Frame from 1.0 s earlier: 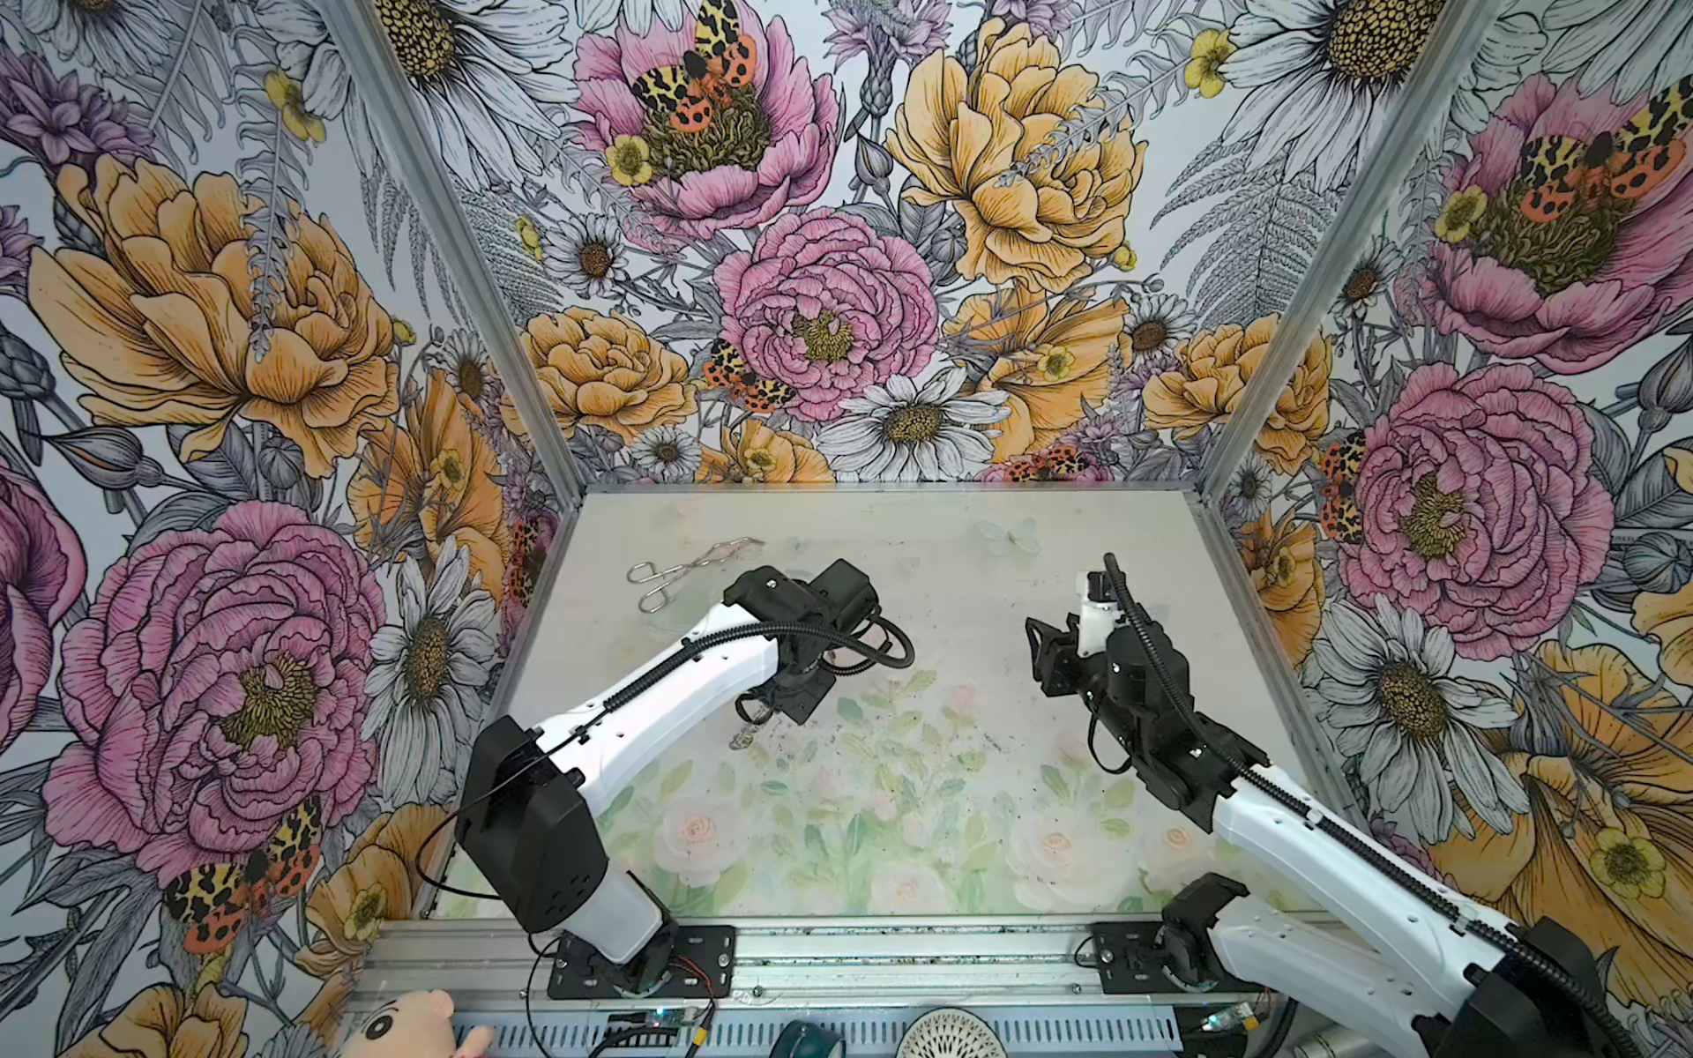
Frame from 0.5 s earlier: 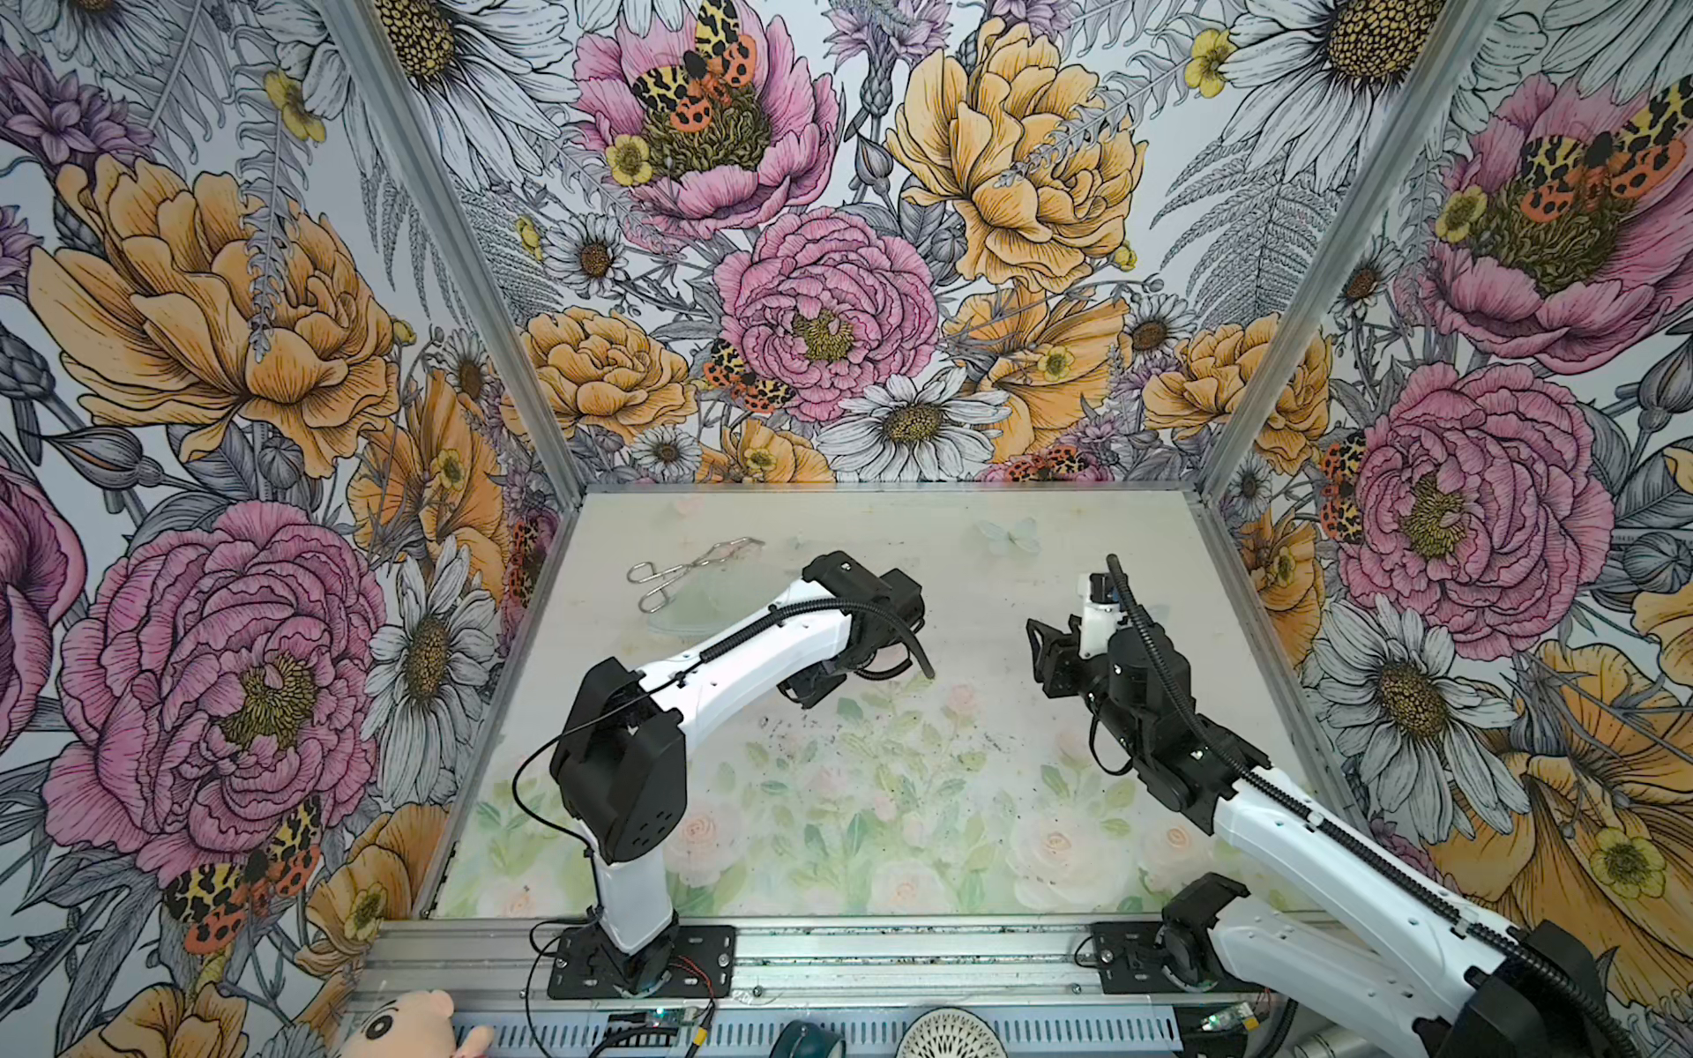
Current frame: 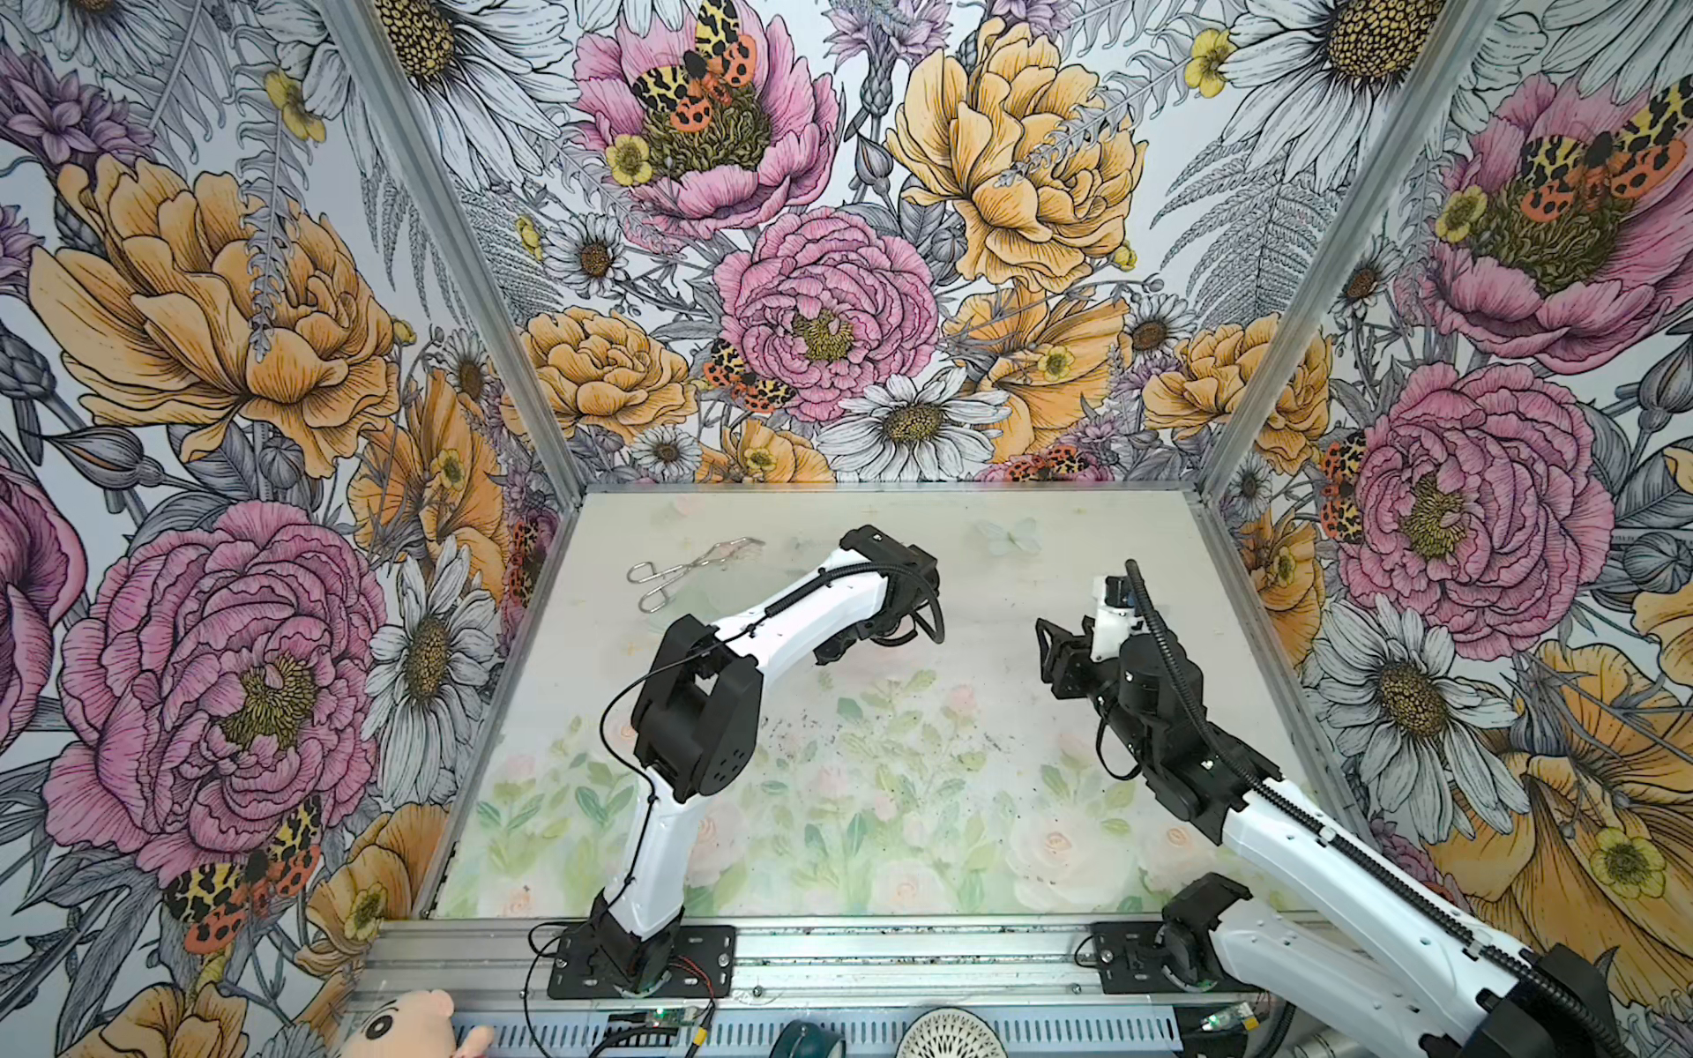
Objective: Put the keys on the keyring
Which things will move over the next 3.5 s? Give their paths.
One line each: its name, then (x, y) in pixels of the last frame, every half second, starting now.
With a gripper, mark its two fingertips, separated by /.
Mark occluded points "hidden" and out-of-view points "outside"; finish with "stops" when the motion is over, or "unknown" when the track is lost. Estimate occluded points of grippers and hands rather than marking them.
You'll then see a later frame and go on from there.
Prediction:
metal keyring plate with red key: (862, 637) (876, 664) (860, 703) (798, 711) stops
robot's left gripper: (778, 622)/(778, 622) (793, 661)/(793, 661) (794, 709)/(798, 720) (792, 687)/(813, 708) (685, 631)/(755, 639) (644, 632)/(711, 628) (630, 627)/(694, 618) (624, 622)/(689, 611)
robot's right gripper: (1040, 622)/(1083, 621) (1047, 622)/(1093, 623) (1047, 623)/(1093, 624) (1051, 624)/(1097, 626) (1069, 620)/(1145, 620) (1086, 633)/(1156, 628) (1104, 618)/(1174, 619) (1105, 613)/(1173, 620)

